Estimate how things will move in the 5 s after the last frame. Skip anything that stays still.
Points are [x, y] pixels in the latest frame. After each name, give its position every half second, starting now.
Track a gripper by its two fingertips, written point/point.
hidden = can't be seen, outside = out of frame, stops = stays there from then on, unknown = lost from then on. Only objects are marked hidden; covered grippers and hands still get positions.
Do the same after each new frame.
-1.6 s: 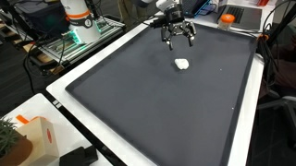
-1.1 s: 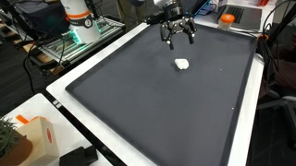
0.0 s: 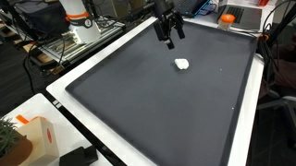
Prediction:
gripper: [173, 48]/[183, 38] [175, 50]/[184, 40] [169, 46]/[176, 39] [177, 17]/[184, 8] [182, 14]/outside [178, 13]/[190, 1] [177, 23]/[190, 13] [174, 49]/[187, 41] [174, 57]/[186, 52] [176, 65]/[184, 62] [175, 62]/[177, 61]

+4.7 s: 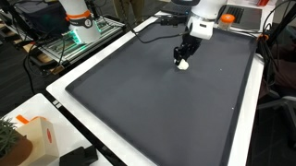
white dough lump: [182, 64] [176, 61] [171, 59] [167, 58] [167, 59] [166, 61] stops
gripper: [177, 65]/[183, 63] [172, 59]/[173, 59] [168, 58]/[174, 56] [166, 56]/[178, 51] [167, 57]/[178, 50] [163, 62]/[174, 57] [165, 57]/[176, 53] [167, 27]/[181, 27] [174, 20]/[185, 20] [170, 28]/[181, 27] [175, 46]/[185, 40]

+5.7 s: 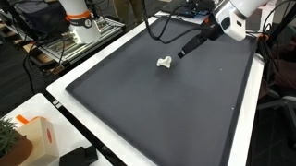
gripper: [180, 57]/[189, 51] [179, 57]/[188, 51] [172, 61]/[183, 55] [166, 63]/[177, 58] [162, 59]/[173, 54] [166, 58]/[176, 53] [169, 60]/[179, 54] [172, 61]/[183, 55] [178, 58]/[190, 52] [164, 46]/[178, 41] [158, 42]/[173, 38]

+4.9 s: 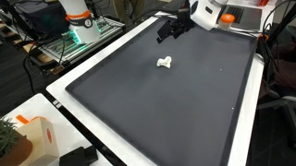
gripper: [158, 42]/[173, 38] [157, 48]/[172, 43] [157, 47]/[173, 42] [155, 44]/[172, 38] [157, 47]/[173, 41] [158, 51]/[173, 44] [153, 53]/[168, 45] [152, 51]/[167, 43] [155, 52]/[170, 44] [156, 54]/[170, 45] [150, 55]/[164, 47]

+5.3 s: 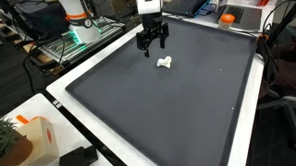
gripper: [148, 57]/[162, 48] [149, 59]/[161, 49] [151, 58]/[163, 48] [157, 56]/[168, 45] [163, 53]/[171, 42] [162, 56]/[170, 45] [163, 56]/[171, 45] [161, 57]/[169, 46] [156, 57]/[165, 46] [159, 54]/[168, 44] [161, 54]/[170, 43]

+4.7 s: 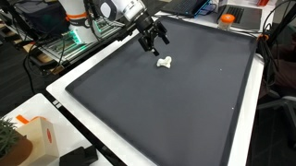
gripper: [159, 54]/[168, 44] [162, 54]/[171, 43] [163, 53]/[172, 43] [165, 52]/[174, 42] [165, 52]/[174, 42] [162, 55]/[172, 46] [159, 58]/[170, 49] stops

